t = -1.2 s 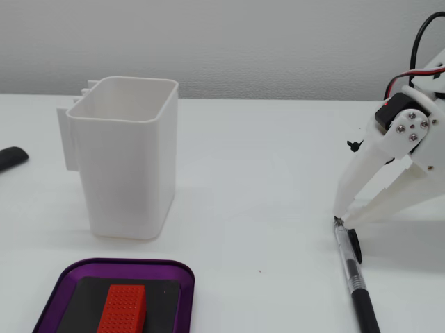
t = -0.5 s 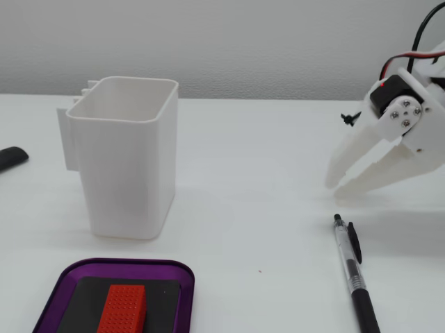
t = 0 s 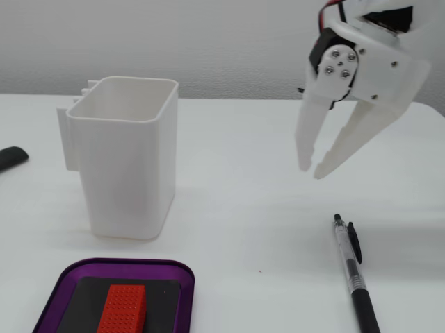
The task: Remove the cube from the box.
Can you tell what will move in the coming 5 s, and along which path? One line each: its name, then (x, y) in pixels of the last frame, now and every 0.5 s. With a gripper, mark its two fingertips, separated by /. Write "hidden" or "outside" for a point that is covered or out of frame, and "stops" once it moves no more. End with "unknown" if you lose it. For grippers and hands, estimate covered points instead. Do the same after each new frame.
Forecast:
red block: (122, 313) (122, 313) (122, 313) (122, 313) (122, 313) (122, 313) (124, 312) (128, 311) (127, 312) (141, 311) (150, 255)
white robot gripper: (305, 169)/(318, 176) (192, 230)/(286, 246) (119, 214)/(214, 256) (77, 267)/(172, 301) (63, 315)/(154, 329) (76, 328)/(163, 332) (93, 320)/(168, 326) (104, 306)/(161, 314) (108, 300)/(154, 309) (121, 298)/(169, 306) (132, 232)/(180, 241)

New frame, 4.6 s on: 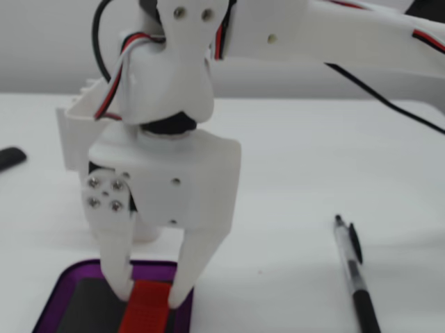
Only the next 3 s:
red block: (145, 310) (151, 241) (198, 260) (245, 279) (293, 298) stops
white robot gripper: (124, 298)/(173, 305) (133, 216)/(181, 225) (163, 200)/(227, 213) (192, 184)/(273, 201) (221, 168)/(318, 189) (295, 136)/(368, 192) (313, 193)/(375, 239)

